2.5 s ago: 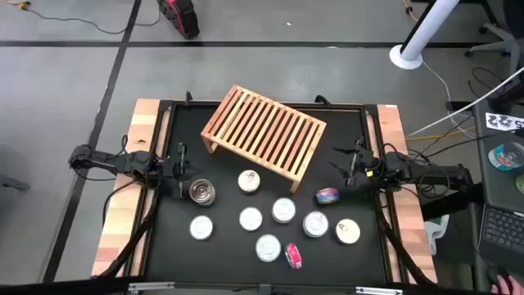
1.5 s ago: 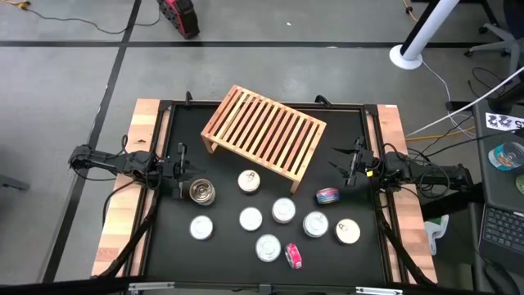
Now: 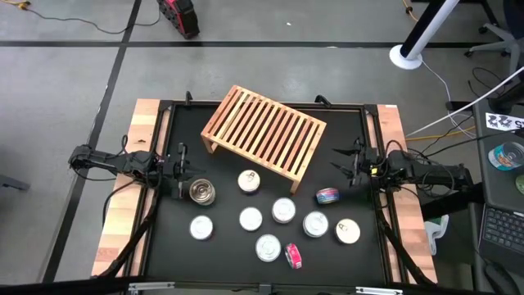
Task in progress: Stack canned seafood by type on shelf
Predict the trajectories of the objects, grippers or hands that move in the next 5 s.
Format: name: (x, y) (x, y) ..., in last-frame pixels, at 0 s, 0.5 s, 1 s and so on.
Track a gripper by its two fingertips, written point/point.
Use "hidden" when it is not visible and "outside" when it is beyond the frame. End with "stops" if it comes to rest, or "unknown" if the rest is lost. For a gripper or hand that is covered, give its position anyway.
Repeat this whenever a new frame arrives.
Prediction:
blue-labelled can: (327, 196) (327, 196) (327, 196) (327, 196) (327, 196) (327, 196) (327, 196) (328, 194) (328, 191) (329, 188) (332, 166)
right gripper: (332, 149)/(331, 163) (332, 157)/(331, 171) (332, 164)/(332, 178) (328, 169)/(329, 182) (324, 169)/(328, 182) (324, 172)/(329, 189) (324, 181)/(329, 200) (324, 184)/(329, 202) (324, 183)/(329, 199) (325, 181)/(329, 196) (329, 161)/(333, 173)

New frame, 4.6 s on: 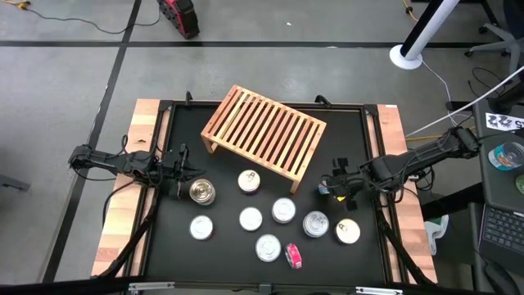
blue-labelled can: (329, 188) (333, 161) (324, 130) (309, 120) (305, 121) (303, 121) (305, 123) (308, 127) (308, 129) stops
right gripper: (325, 181)/(329, 195) (330, 156)/(334, 168) (323, 128)/(327, 141) (306, 117)/(309, 128) (303, 117)/(306, 128) (301, 118)/(304, 129) (303, 120)/(306, 130) (304, 123)/(308, 133) (303, 123)/(309, 137) (303, 122)/(312, 142) (315, 125)/(320, 149)

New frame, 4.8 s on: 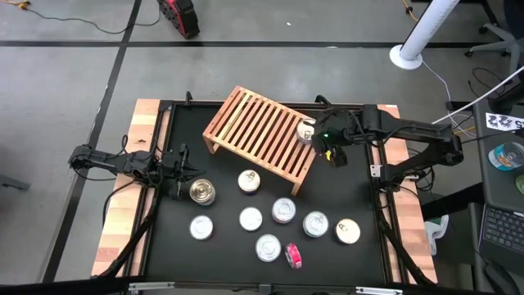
right gripper: (305, 121)/(316, 145) (329, 131)/(327, 154) (335, 159)/(329, 184) (335, 200)/(339, 225) (323, 225)/(329, 251) (306, 242)/(305, 257) (300, 250)/(293, 259) (300, 252)/(289, 260) (300, 252)/(288, 259) (300, 245)/(290, 252) (297, 246)/(287, 255)

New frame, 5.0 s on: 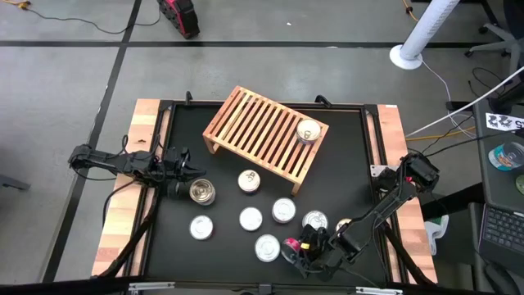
pink-labelled can: (292, 250) (277, 229) (267, 165) (279, 124) (284, 109) stops
right gripper: (297, 246)/(287, 255) (281, 226)/(273, 236) (272, 159)/(269, 171) (285, 117)/(281, 127) (291, 102)/(288, 110) (292, 105)/(288, 113) (291, 107)/(288, 116) (290, 108)/(288, 117) stops

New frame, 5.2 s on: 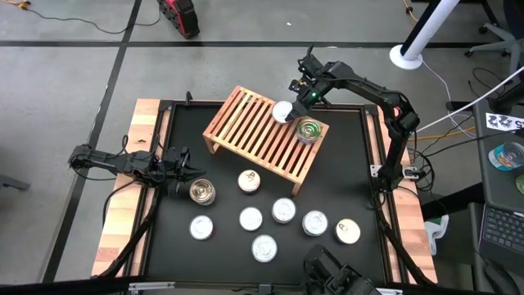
left gripper: (206, 171)/(177, 194) (206, 171)/(177, 194) (206, 171)/(177, 194) (206, 171)/(177, 194) (206, 172)/(177, 194) (206, 173)/(176, 195) (208, 185)/(180, 203) (209, 190)/(184, 206) (211, 188)/(188, 206) (212, 187)/(192, 205) (213, 184)/(195, 202)
right gripper: (290, 108)/(286, 120) (296, 105)/(295, 117) (292, 109)/(296, 124) (290, 107)/(294, 123) (287, 106)/(294, 123) (279, 113)/(295, 133) (272, 145)/(291, 168) (260, 167)/(278, 191) (246, 177)/(260, 201) (232, 187)/(243, 211) (224, 190)/(234, 214)

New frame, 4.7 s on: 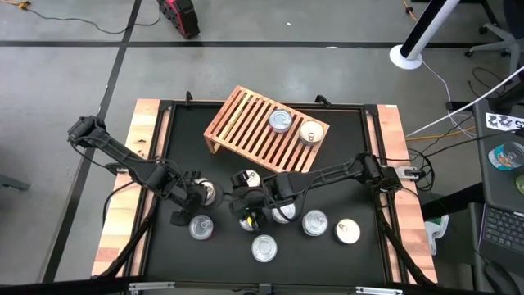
left gripper: (212, 186)/(193, 205) (214, 183)/(197, 200) (215, 181)/(199, 197) (215, 180)/(200, 196) (216, 179)/(200, 195) (217, 179)/(201, 195) (218, 181)/(202, 196) stops
right gripper: (226, 191)/(236, 215) (223, 189)/(233, 213) (221, 188)/(231, 212) (220, 186)/(229, 210) (218, 184)/(227, 208) (216, 183)/(224, 206) (213, 181)/(221, 204) (210, 179)/(218, 202) (210, 179)/(216, 201) (209, 179)/(215, 200) (208, 181)/(212, 196)

